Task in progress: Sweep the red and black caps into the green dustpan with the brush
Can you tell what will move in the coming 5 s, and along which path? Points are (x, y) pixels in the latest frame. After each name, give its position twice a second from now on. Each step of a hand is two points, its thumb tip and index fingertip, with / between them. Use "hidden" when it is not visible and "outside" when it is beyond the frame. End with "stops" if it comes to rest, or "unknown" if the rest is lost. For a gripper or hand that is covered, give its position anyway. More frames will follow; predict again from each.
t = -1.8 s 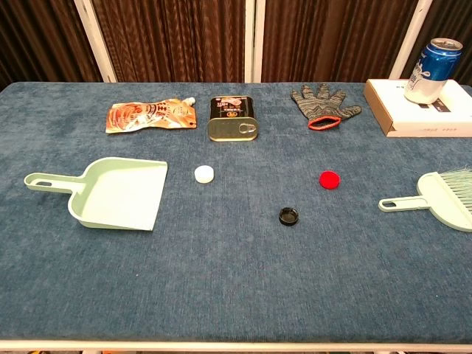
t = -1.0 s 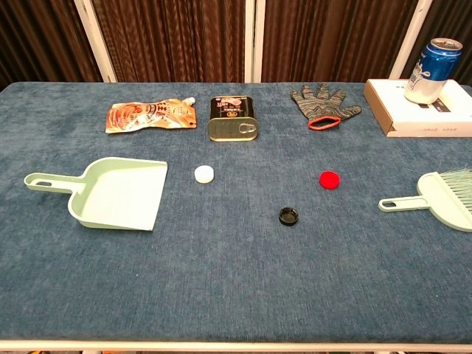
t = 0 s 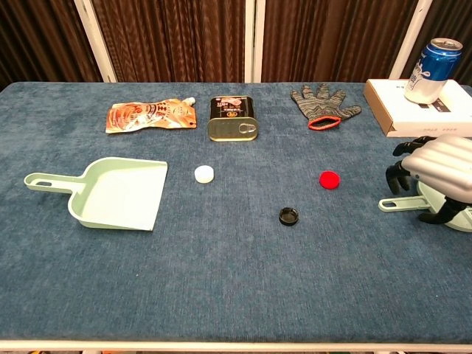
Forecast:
green dustpan: (112, 192) (112, 192) (112, 192) (112, 192) (112, 192) (112, 192) (114, 195) (118, 191) (127, 183) (140, 183) (144, 184)
green hand brush: (448, 200) (448, 201) (448, 172) (453, 122) (455, 106) (453, 120) (421, 137) (374, 155) (314, 170) (268, 169) (253, 160)
red bottle cap: (330, 179) (330, 179) (330, 179) (330, 179) (330, 179) (330, 179) (330, 179) (330, 179) (330, 179) hidden (251, 192)
black bottle cap: (288, 216) (288, 216) (288, 216) (288, 216) (288, 216) (288, 216) (288, 216) (288, 216) (288, 216) (281, 219) (270, 223)
left robot hand: outside outside outside (10, 181)/(31, 143) (33, 188)/(50, 158) (56, 192)/(66, 174) (59, 193)/(69, 176) (63, 187)/(73, 171) (74, 177)/(84, 161) (88, 175)/(99, 160) (93, 176)/(103, 161)
right robot hand: (420, 218)/(395, 192) (412, 214)/(396, 199) (409, 180)/(395, 162) (414, 121)/(403, 102) (417, 101)/(407, 82) (414, 114)/(403, 94) (386, 127)/(376, 108) (344, 142)/(335, 124) (285, 156)/(276, 138) (237, 153)/(228, 134) (228, 137)/(220, 117)

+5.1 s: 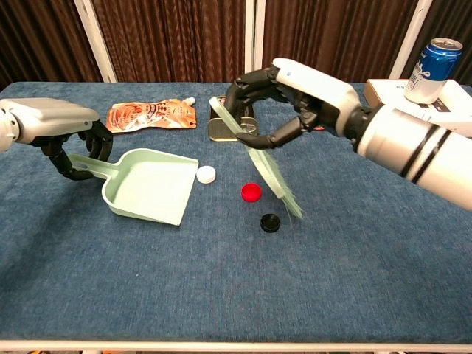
green dustpan: (144, 184) (146, 186) (147, 186) (158, 187) (178, 192) (174, 196) stops
green hand brush: (260, 159) (265, 190) (238, 180) (209, 169) (191, 164) (221, 175) (219, 183) (209, 166) (276, 140) (336, 170) (358, 184)
red bottle cap: (251, 192) (251, 192) hidden hidden (203, 196) (201, 198) (203, 201) (201, 199) (198, 196) stops
black bottle cap: (270, 223) (270, 223) (254, 222) (229, 223) (225, 229) (226, 229) (222, 230) (210, 223) (204, 218) stops
white bottle cap: (206, 174) (207, 174) (208, 175) hidden hidden (199, 184) (201, 186) (200, 184) stops
left robot hand: (92, 176)/(103, 161) (94, 178)/(105, 163) (96, 178)/(106, 163) (107, 178)/(118, 164) (126, 181)/(136, 167) (122, 185)/(134, 171) (122, 191)/(134, 177) (124, 189)/(136, 175) (113, 168)/(138, 134) outside outside
right robot hand: (237, 136)/(229, 117) (238, 167)/(233, 146) (207, 159)/(201, 139) (179, 148)/(175, 128) (164, 137)/(160, 117) (195, 149)/(191, 128) (193, 157)/(189, 136) (183, 141)/(179, 119) (251, 122)/(246, 101) (305, 171)/(288, 157) (331, 185)/(304, 158)

